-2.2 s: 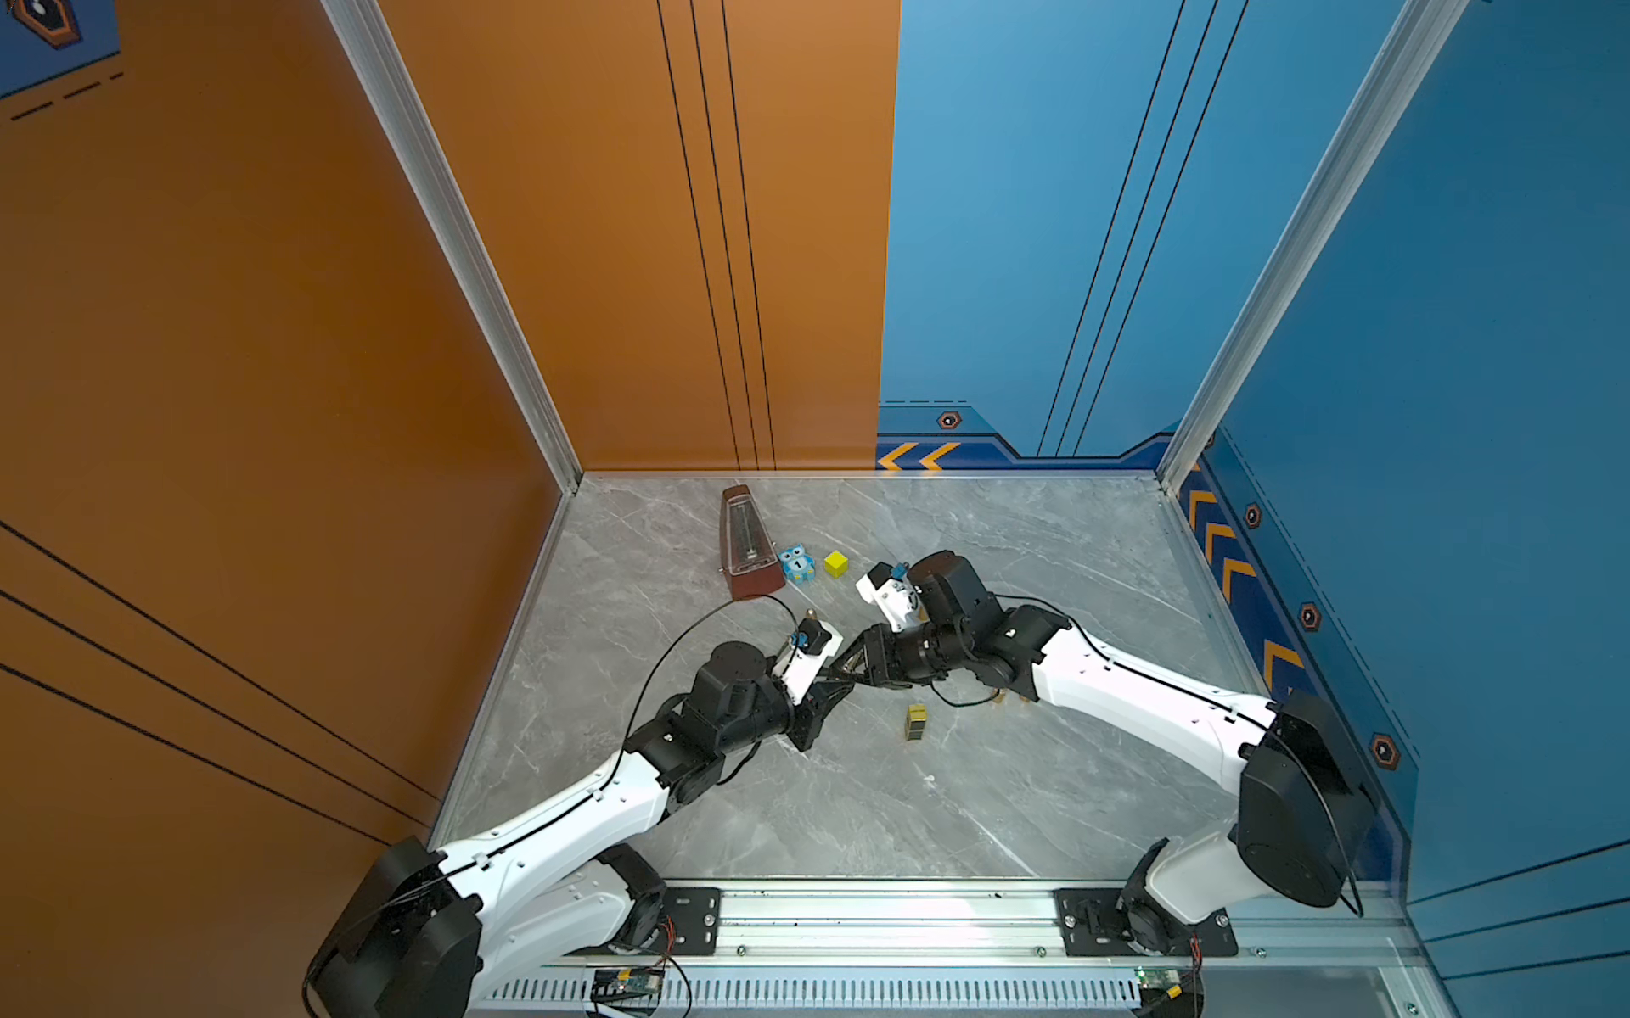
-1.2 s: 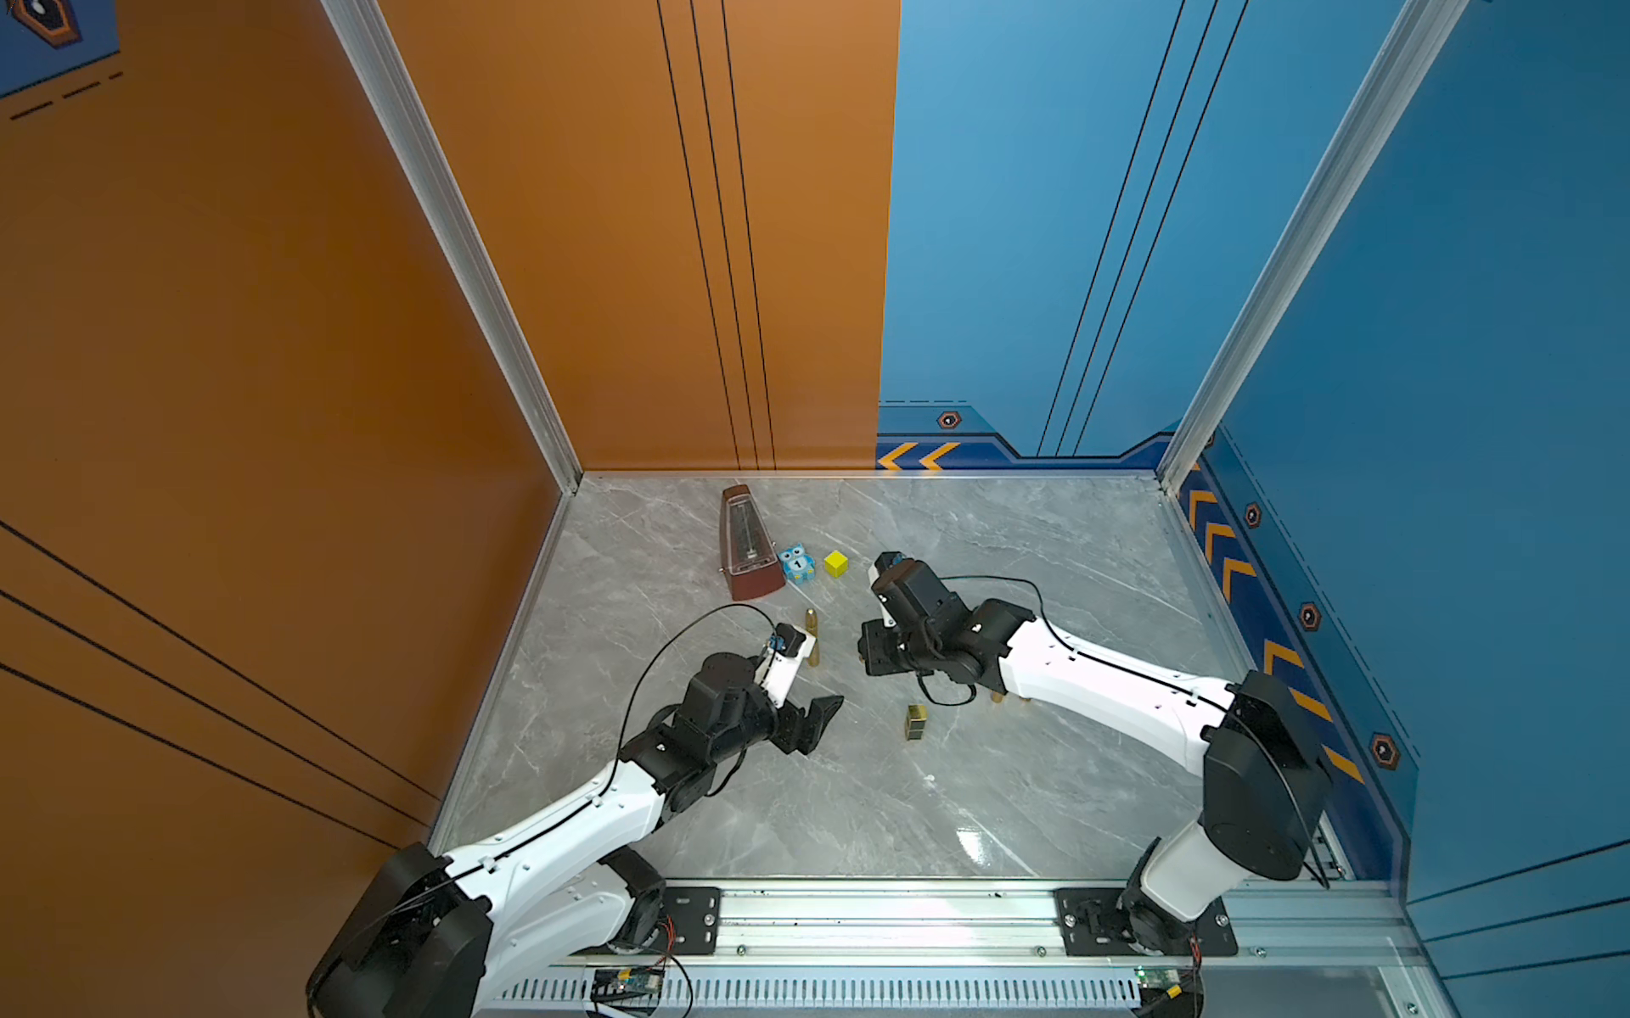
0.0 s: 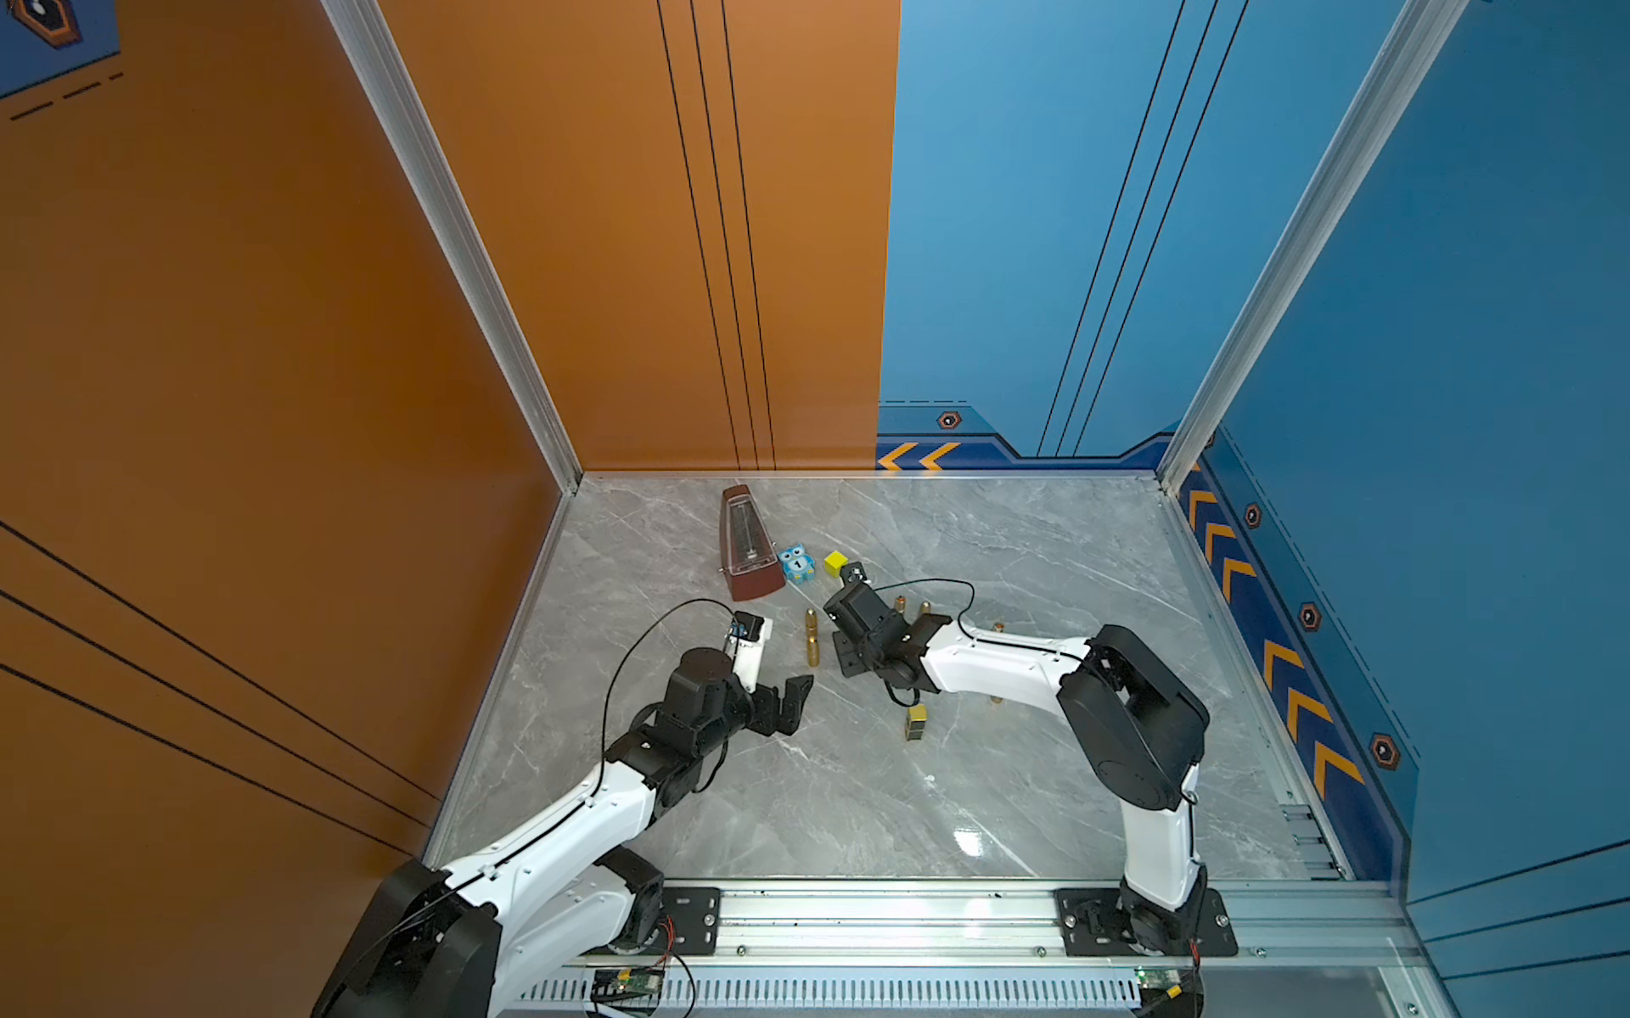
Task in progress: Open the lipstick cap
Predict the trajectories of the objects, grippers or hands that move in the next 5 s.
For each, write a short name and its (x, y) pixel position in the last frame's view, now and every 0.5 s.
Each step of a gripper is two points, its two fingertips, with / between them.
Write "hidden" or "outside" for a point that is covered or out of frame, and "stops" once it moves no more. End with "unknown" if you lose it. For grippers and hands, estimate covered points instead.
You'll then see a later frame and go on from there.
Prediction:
robot's left gripper: (755, 660)/(811, 680) (755, 660)/(811, 680) (755, 660)/(811, 680) (754, 658)/(810, 678) (752, 655)/(808, 675) (737, 656)/(795, 673) (717, 657)/(777, 666) (715, 657)/(775, 665) (715, 658)/(775, 664) (715, 658)/(775, 664) (735, 650)/(793, 663)
robot's right gripper: (853, 637)/(864, 633) (851, 643)/(861, 639) (850, 643)/(861, 640) (847, 648)/(865, 641) (842, 646)/(868, 637) (831, 608)/(863, 600) (799, 613)/(833, 609) (796, 611)/(821, 609) (805, 614)/(820, 613) (809, 612)/(821, 611) (830, 579)/(842, 579)

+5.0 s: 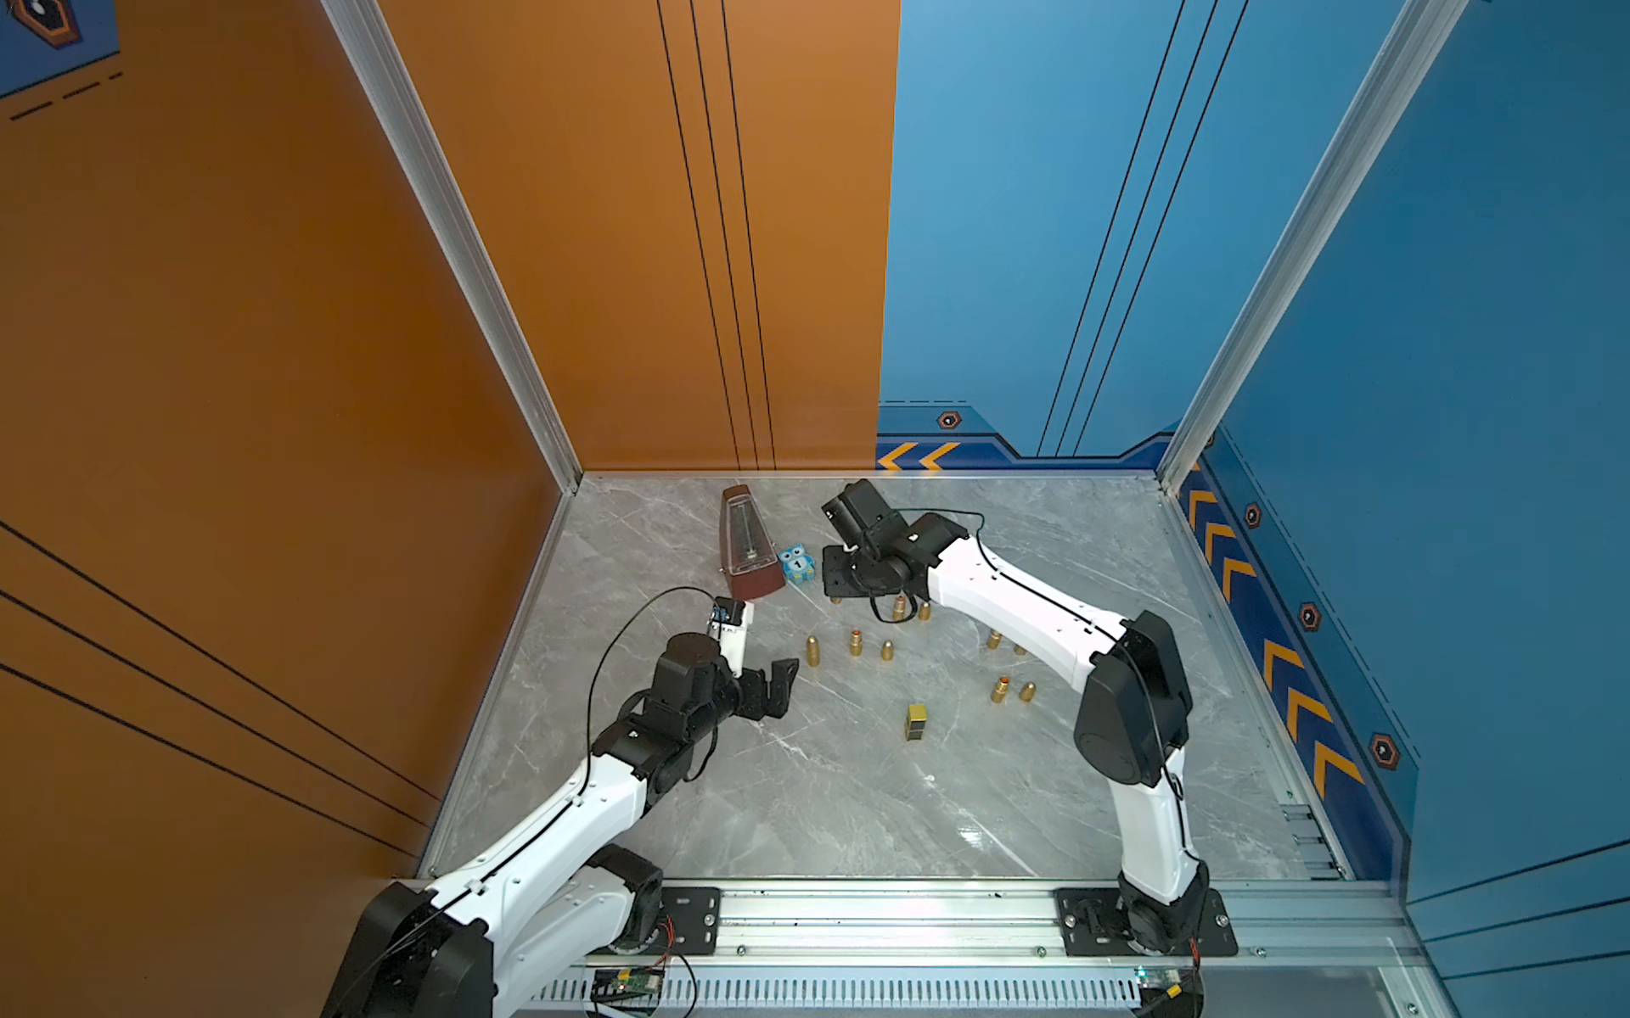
gold lipstick body: hidden hidden (864, 672) (862, 671) (861, 669) (858, 670) (856, 672) (856, 669) (848, 670) (830, 665) (811, 660)
robot's left gripper: (739, 651)/(797, 665) (817, 672)/(854, 701) (859, 675)/(876, 693) (868, 677)/(876, 686) (859, 685)/(867, 693) (854, 685)/(863, 694) (855, 683)/(863, 691) (858, 678)/(866, 687) (850, 692)/(859, 701) (817, 678)/(827, 686) (806, 673)/(817, 680)
robot's right gripper: (833, 577)/(845, 577) (859, 628)/(871, 628) (858, 660)/(870, 661) (856, 658)/(867, 659) (864, 641)/(877, 643) (865, 644)/(882, 646) (849, 663)/(862, 664) (854, 660)/(864, 661) (878, 624)/(888, 625) (867, 669)/(878, 667) (867, 687)/(878, 683)

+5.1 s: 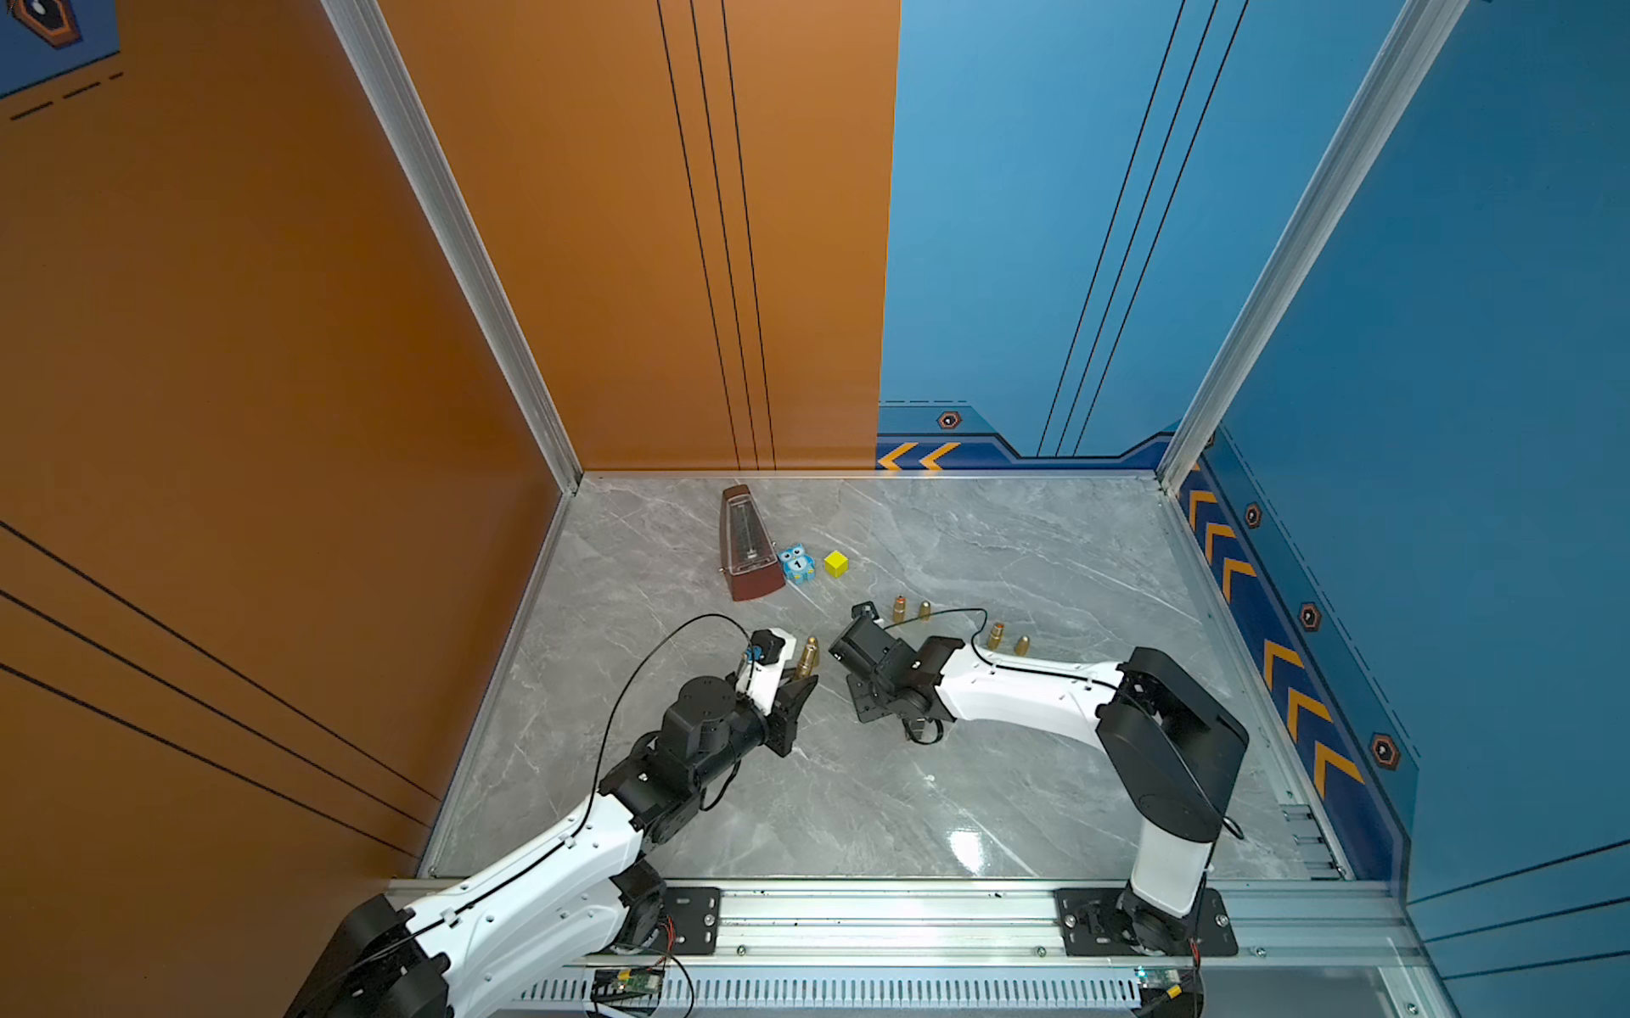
gold lipstick body: (807, 659) (802, 658) (800, 657) (800, 657) (800, 657) (810, 658) (828, 663) (844, 669) (846, 669) (852, 671) hidden
robot's left gripper: (805, 672)/(815, 679) (798, 671)/(809, 677) (797, 670)/(808, 676) (796, 669)/(806, 675) (796, 670)/(807, 676) (800, 671)/(811, 678) (833, 675)/(842, 682) (846, 681)/(855, 689) (846, 681)/(855, 689) (838, 673)/(858, 691) (781, 663)/(834, 695)
robot's right gripper: (870, 687)/(881, 683) (874, 678)/(884, 674) (879, 673)/(889, 670) (879, 674)/(891, 671) (876, 675)/(893, 670) (884, 647)/(913, 640) (860, 666)/(892, 661) (835, 670)/(858, 671) (834, 677)/(846, 678) (838, 674)/(847, 674) (856, 658)/(868, 657)

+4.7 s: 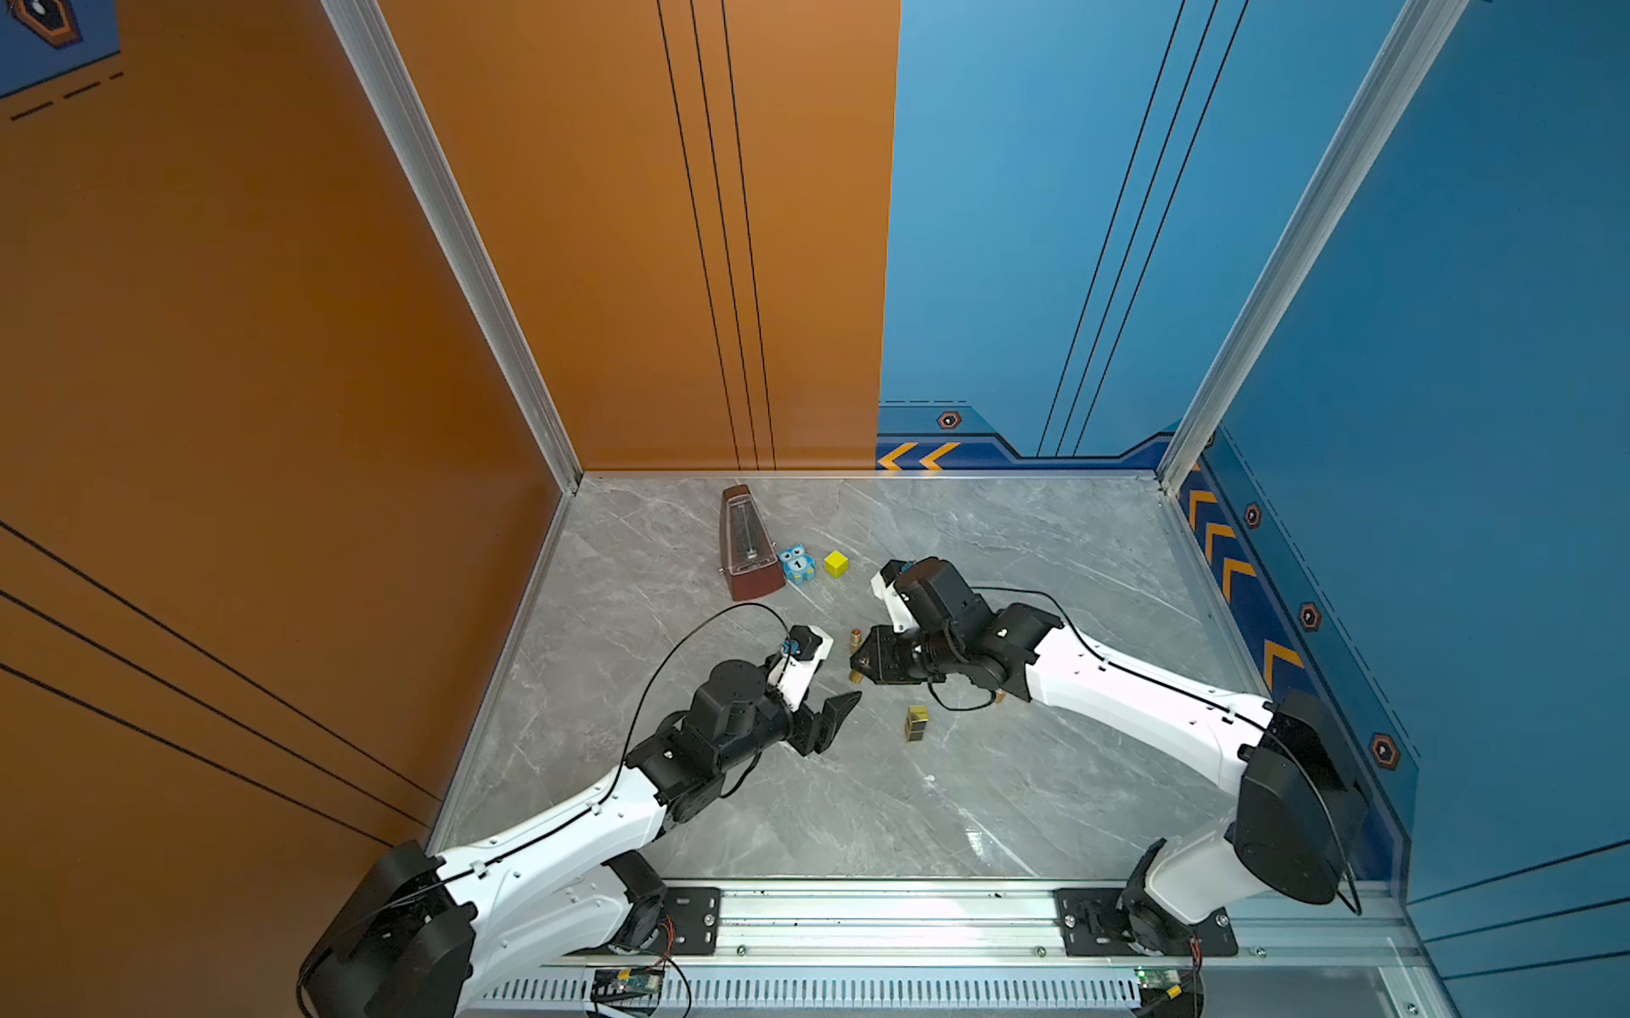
robot's left gripper: (822, 664)/(858, 695) (763, 660)/(819, 685) (748, 664)/(805, 682) (748, 669)/(805, 686) (749, 671)/(806, 688) (749, 671)/(806, 688) (747, 665)/(804, 682) (723, 663)/(782, 672) stops
robot's right gripper: (852, 663)/(863, 663) (855, 668)/(867, 665) (851, 661)/(862, 658) (852, 663)/(863, 660) (850, 667)/(863, 663) (849, 671)/(868, 666) (842, 667)/(872, 658) (799, 643)/(836, 635) (800, 647)/(830, 641) (803, 650)/(820, 646) (807, 651)/(818, 648)

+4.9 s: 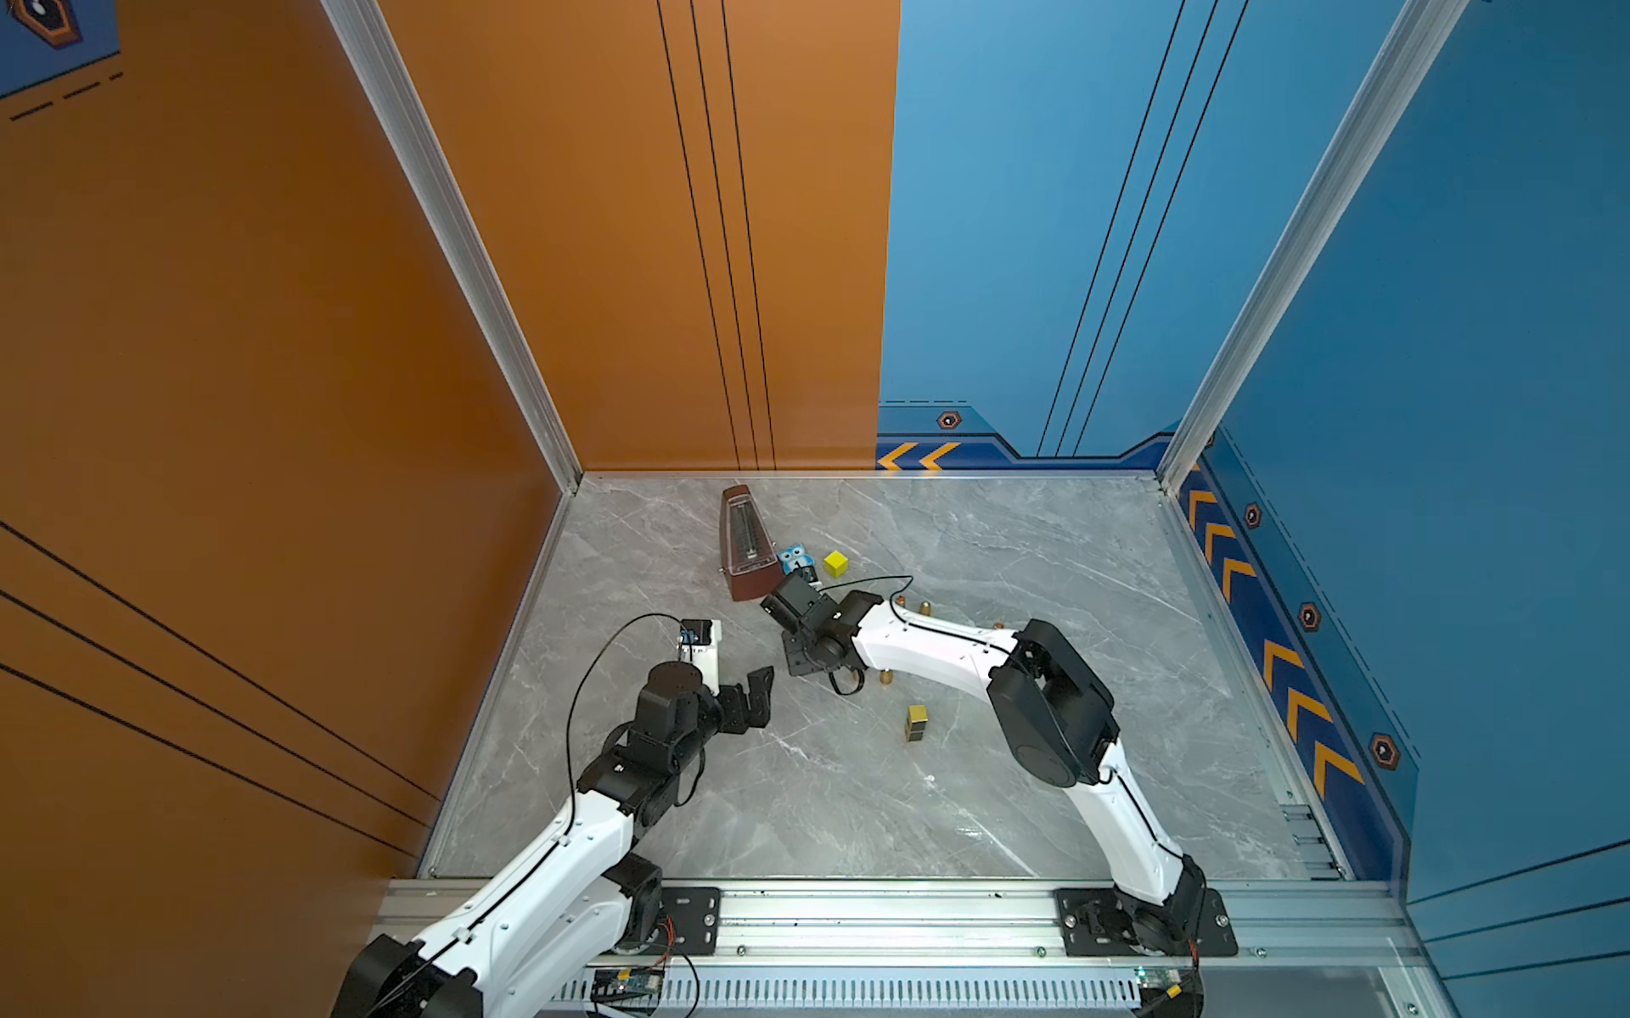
gold lipstick cap: hidden hidden hidden hidden hidden hidden hidden (896, 682) (896, 682) (903, 679) (934, 662)
robot's left gripper: (711, 668)/(771, 671) (731, 665)/(788, 676) (815, 688)/(857, 725) (866, 696)/(886, 721) (883, 703)/(891, 713) stops
robot's right gripper: (807, 650)/(818, 647) (822, 642)/(834, 640) (873, 657)/(885, 657) (881, 688)/(892, 689) (875, 690)/(885, 692) (879, 683)/(894, 686) (890, 673)/(903, 675) (890, 674)/(902, 675) (891, 675)/(901, 675) (894, 669)/(903, 670) (929, 644)/(939, 645)

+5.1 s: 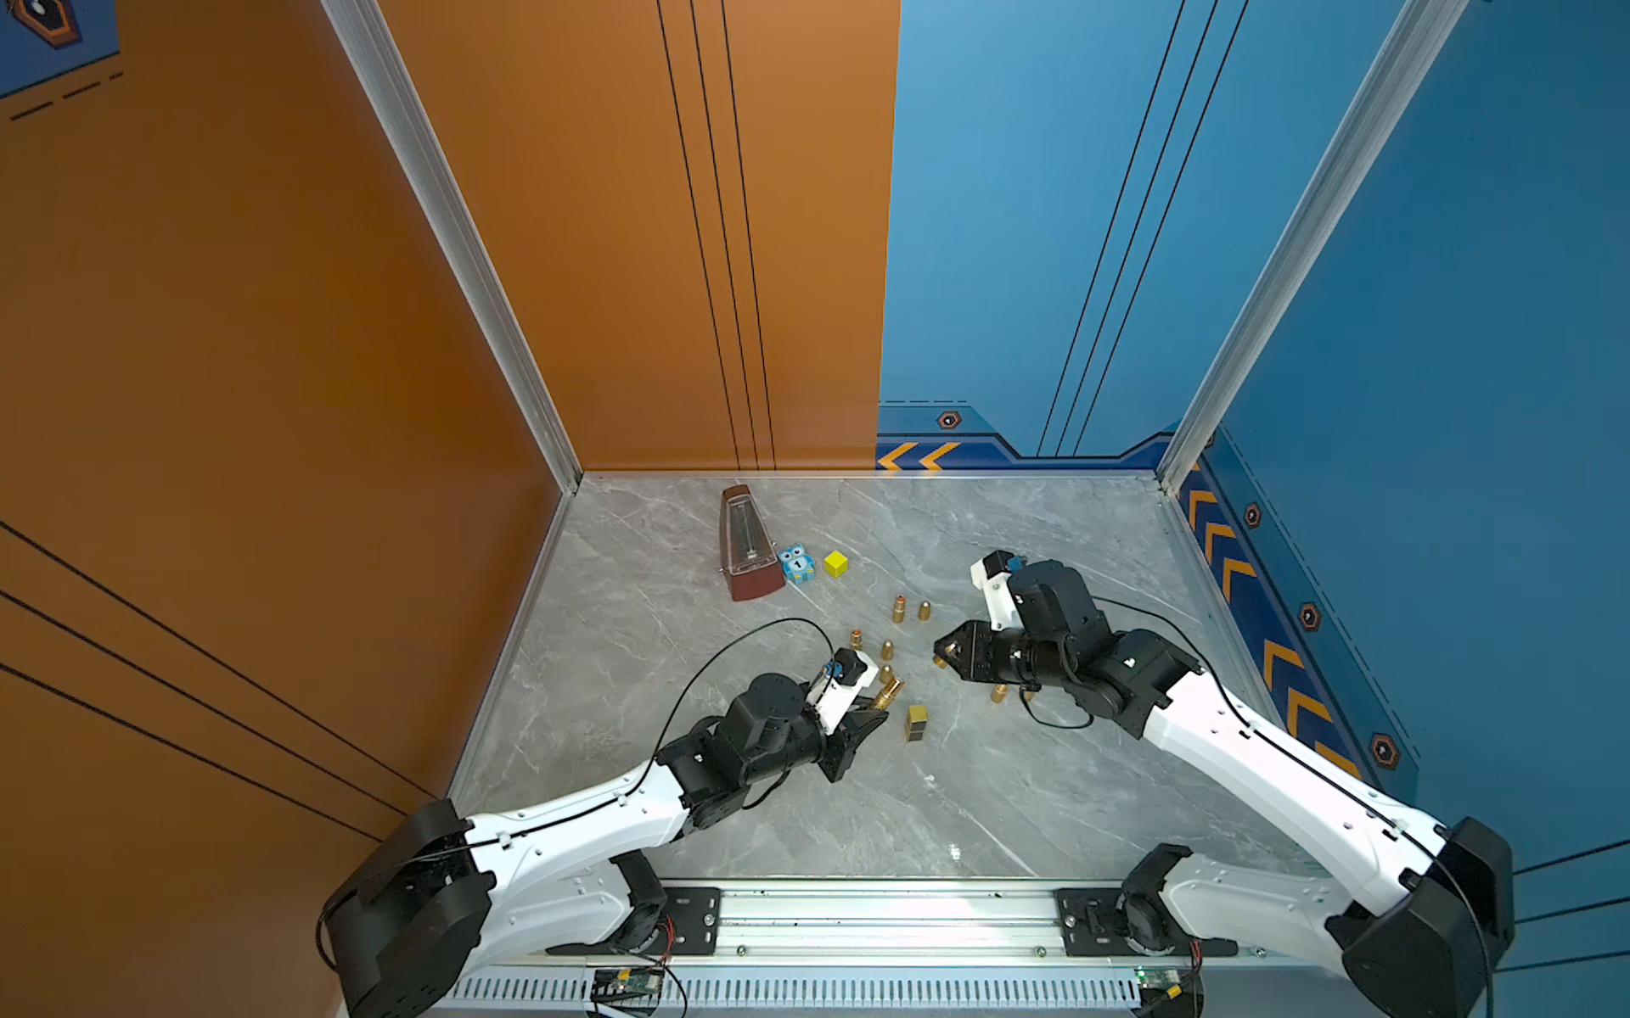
gold lipstick cap: (940, 659) hidden hidden hidden hidden (953, 718) stops
robot's right gripper: (937, 648)/(947, 649) (970, 703)/(981, 702) (946, 710)/(956, 707) (945, 711)/(955, 708) (940, 714)/(961, 707) (947, 679)/(978, 674) (905, 679)/(930, 680) (897, 681)/(910, 682) (893, 685)/(901, 686) (925, 657)/(935, 656) (932, 669)/(943, 666)

